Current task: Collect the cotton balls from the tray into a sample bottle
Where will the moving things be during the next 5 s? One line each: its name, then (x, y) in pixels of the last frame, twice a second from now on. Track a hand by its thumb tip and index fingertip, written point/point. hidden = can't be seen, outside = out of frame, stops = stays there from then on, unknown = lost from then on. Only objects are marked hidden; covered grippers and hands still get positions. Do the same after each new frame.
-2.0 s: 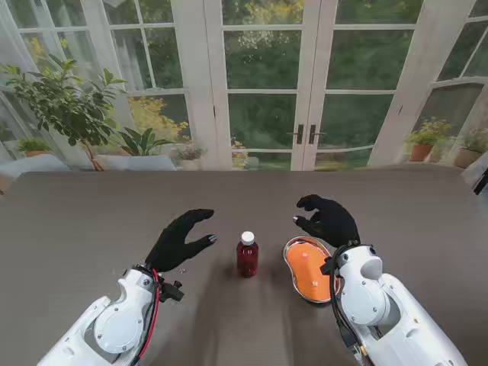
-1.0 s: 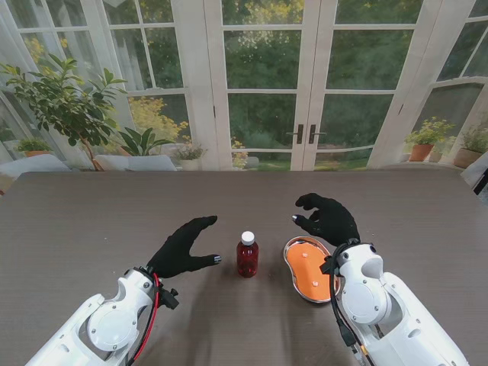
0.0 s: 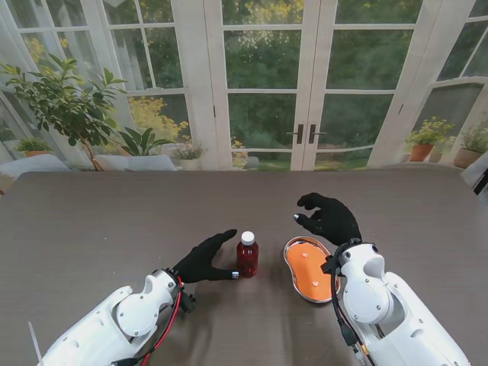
dark red bottle: (247, 258) (247, 258) (247, 258) (248, 254) (249, 249) (249, 245) (243, 243) (237, 242) (235, 242) stops
white bottle cap: (248, 238) (248, 238) (248, 238) (250, 236) (253, 232) (256, 226) (250, 221) (244, 219) stops
left black-gloved robot hand: (237, 274)/(236, 231) (245, 273)/(245, 231) (251, 270)/(251, 231) (254, 264)/(251, 231) (255, 258)/(250, 230) (258, 253)/(249, 228) (253, 251)/(242, 225) (248, 250)/(235, 224) (247, 250)/(233, 223) stops
right black-gloved robot hand: (295, 217)/(298, 204) (296, 216)/(299, 204) (296, 216)/(300, 204) (297, 215)/(300, 204) (298, 215)/(300, 204) (294, 214)/(296, 203) (279, 208)/(281, 196) (263, 209)/(265, 194) (251, 217)/(253, 199) (241, 224)/(242, 204) (239, 225)/(241, 207)

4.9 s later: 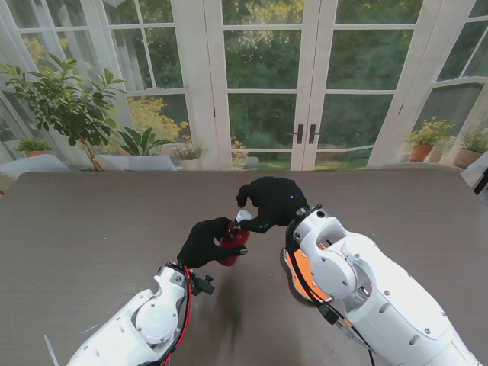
right black-gloved robot hand: (239, 225)/(241, 206) (239, 224)/(244, 211) (242, 225)/(241, 211) (240, 224)/(244, 211) (239, 224)/(246, 212) (238, 223)/(249, 212) (243, 223)/(242, 210) (245, 223)/(238, 208) (237, 223)/(248, 205) (236, 224)/(248, 212) (243, 225)/(242, 211)

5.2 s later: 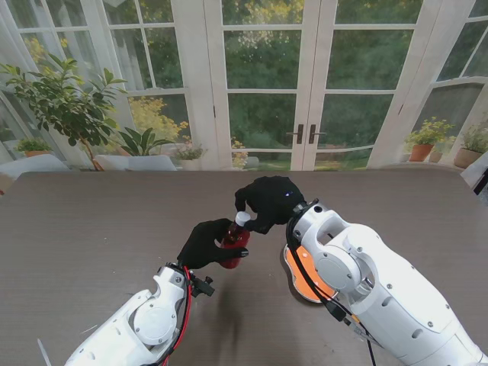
white bottle cap: (242, 219) (243, 219) (244, 219) (244, 220) (243, 220) (243, 221) (244, 220) (245, 219) (247, 218) (248, 214) (262, 203)
right black-gloved robot hand: (246, 226)/(240, 210) (249, 231)/(236, 209) (245, 229)/(240, 210) (238, 226)/(246, 213) (241, 227)/(244, 213) (243, 228)/(240, 213) (243, 228)/(239, 213) (242, 227)/(240, 213) (242, 226)/(241, 213) (240, 223)/(241, 209) (255, 213)/(255, 197)

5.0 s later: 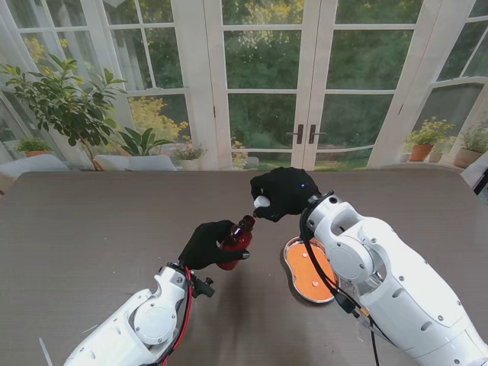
white bottle cap: (262, 203) (271, 206) (264, 221) (261, 235) (256, 244) (253, 250) (254, 252) (254, 252) (254, 252) (254, 255) (252, 257)
right black-gloved robot hand: (255, 213)/(255, 197) (264, 216)/(266, 200) (258, 231)/(258, 215) (256, 244)/(255, 229) (253, 253)/(251, 238) (251, 259)/(249, 244) (251, 261)/(249, 246) stops

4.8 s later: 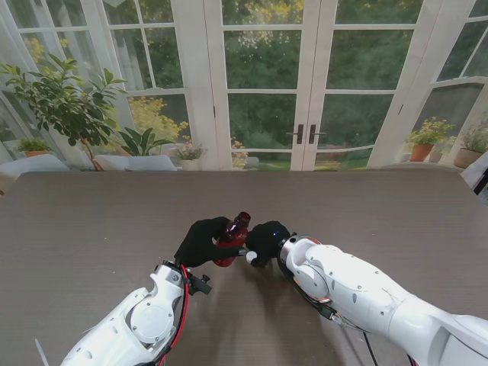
right black-gloved robot hand: (252, 264)/(249, 247) (253, 260)/(250, 242) (266, 243)/(267, 230) (288, 247)/(288, 236) (305, 256)/(304, 245) (307, 258)/(306, 248) (304, 260)/(305, 251) (304, 260)/(305, 252) stops

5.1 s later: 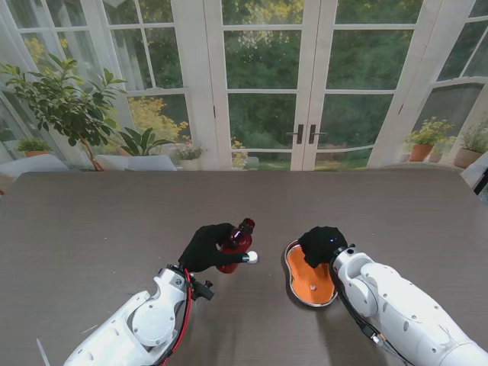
dark red bottle: (236, 246) (236, 246) (237, 249) (241, 249) (243, 249) (242, 249) (242, 249) (243, 248) (249, 243) (254, 239) (253, 238)
left black-gloved robot hand: (249, 259)/(235, 227) (249, 259)/(235, 227) (250, 260)/(237, 230) (254, 260)/(241, 230) (256, 260)/(243, 230) (255, 260)/(242, 230) (255, 260)/(242, 230) (256, 259)/(243, 229) (262, 255)/(249, 224) (268, 250)/(253, 219) (268, 248)/(253, 218)
right black-gloved robot hand: (305, 260)/(305, 256) (305, 255)/(304, 251) (302, 240)/(302, 236) (289, 220)/(291, 216) (273, 214)/(276, 210) (260, 221)/(262, 217) (256, 225)/(257, 221) (254, 226)/(255, 221) (256, 223)/(257, 218) (256, 219)/(259, 215) (258, 218)/(262, 211)

